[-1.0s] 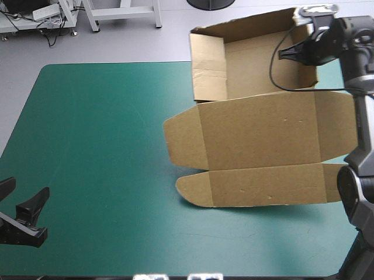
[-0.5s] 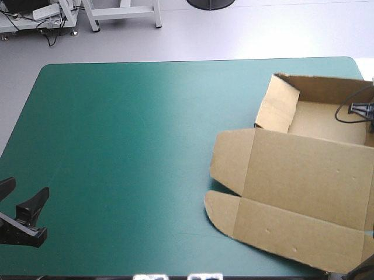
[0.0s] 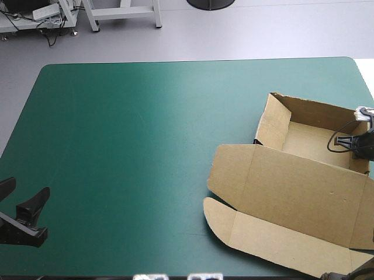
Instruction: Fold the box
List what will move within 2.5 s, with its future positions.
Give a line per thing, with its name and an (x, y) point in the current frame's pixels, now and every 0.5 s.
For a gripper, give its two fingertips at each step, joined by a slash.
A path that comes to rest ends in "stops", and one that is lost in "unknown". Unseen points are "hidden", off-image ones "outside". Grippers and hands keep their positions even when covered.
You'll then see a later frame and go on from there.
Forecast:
left gripper: (13, 179)/(47, 189) (13, 179)/(47, 189) (11, 178)/(46, 187) (11, 178)/(46, 187) (9, 179)/(42, 188) (21, 198)/(45, 204)
right gripper: (354, 154)/(359, 156) (353, 153)/(359, 155) (360, 145)/(369, 148) (357, 125)/(369, 128) outside (345, 193)/(354, 192)

